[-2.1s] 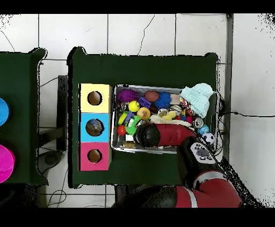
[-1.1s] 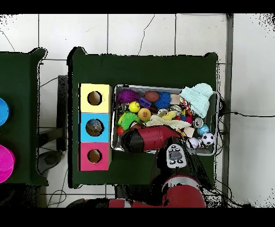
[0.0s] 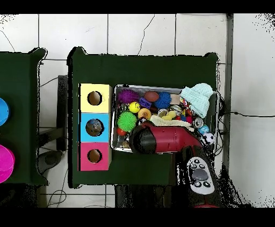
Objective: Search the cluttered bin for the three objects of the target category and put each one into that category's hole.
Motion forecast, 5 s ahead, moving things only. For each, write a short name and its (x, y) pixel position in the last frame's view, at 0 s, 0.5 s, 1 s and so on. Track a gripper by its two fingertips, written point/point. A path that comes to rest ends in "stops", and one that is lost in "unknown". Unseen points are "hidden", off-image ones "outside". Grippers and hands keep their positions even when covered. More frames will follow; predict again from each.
mint knitted hat: (198, 99) (198, 99) (198, 99) (198, 99) (198, 99) (198, 99) (198, 99) (198, 98) (204, 97) (207, 100) (205, 104)
cream knitted cloth: (169, 126) (170, 127) (171, 129) (170, 130) (167, 130) (163, 130) stops
polka-dot cloth: hidden hidden hidden (140, 132) (140, 135) (140, 137) (140, 137) (142, 139) stops
gripper: (148, 120)/(155, 125) (149, 117)/(157, 122) (157, 116)/(165, 121) (167, 116)/(176, 119) (174, 113)/(183, 116) (184, 114)/(192, 117) (193, 107)/(201, 109) (198, 101)/(207, 103) (201, 101)/(209, 104) (202, 111)/(205, 113) (198, 110)/(198, 110)

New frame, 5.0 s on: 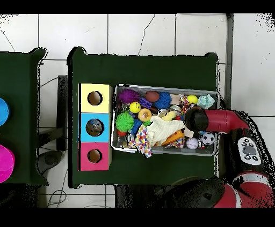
mint knitted hat: (205, 104) (202, 105) (191, 104) (181, 113) (171, 121) (162, 126) (158, 125) (157, 123) (160, 121) (172, 119) (180, 118)
cream knitted cloth: (164, 130) (162, 130) (161, 130) (159, 132) (155, 134) (152, 136) (153, 136) (159, 133) (169, 126) (182, 123) (188, 123)
polka-dot cloth: (143, 140) (143, 140) (142, 142) (142, 142) (140, 143) (139, 143) (137, 142) (138, 140) (146, 139) (154, 140) (157, 140)
plain yellow ball: (192, 100) (190, 99) (190, 98) (203, 104) (205, 105) stops
striped tiger plush: (169, 116) (168, 116) (165, 117) (161, 116) (158, 115) (156, 113) (154, 112) (150, 112) (149, 112) (155, 113) (159, 112)
orange toy brick: (173, 138) (173, 138) (171, 140) (169, 140) (168, 140) hidden hidden (175, 135) (177, 136) (182, 137) (186, 137)
silver can: (163, 113) (163, 113) (158, 115) (157, 115) (157, 115) hidden hidden (158, 109) (160, 107) (168, 109) (173, 110)
blue spiky ball: (137, 126) (137, 126) (137, 126) (137, 126) (136, 126) (135, 125) (135, 125) (135, 126) (137, 127) (142, 128) (143, 129)
gripper: (198, 110)/(199, 110) (197, 108)/(197, 108) (187, 109)/(187, 109) (177, 120)/(177, 120) (163, 127)/(163, 127) (151, 127)/(151, 127) (150, 125)/(150, 125) (152, 121)/(152, 121) (159, 119)/(159, 119) (172, 116)/(172, 116) (183, 118)/(183, 118)

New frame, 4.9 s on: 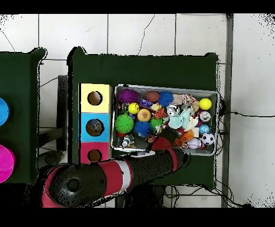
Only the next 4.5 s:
mint knitted hat: (179, 119) (183, 117) (188, 118) (205, 131) (192, 148) (171, 160) (162, 159) (156, 158) (158, 155) (159, 135)
cream knitted cloth: (188, 123) (186, 124) (180, 128) (177, 129) stops
polka-dot cloth: (158, 140) (156, 140) (153, 138) (153, 140) (154, 140) (154, 140) (151, 137) (149, 137) (145, 141) (143, 143)
gripper: (183, 118)/(183, 118) (186, 117)/(186, 117) (190, 120)/(190, 120) (207, 140)/(207, 140) (197, 155)/(197, 155) (170, 162)/(170, 162) (156, 156)/(156, 156) (152, 163)/(152, 163) (157, 170)/(157, 170) (161, 144)/(161, 144)

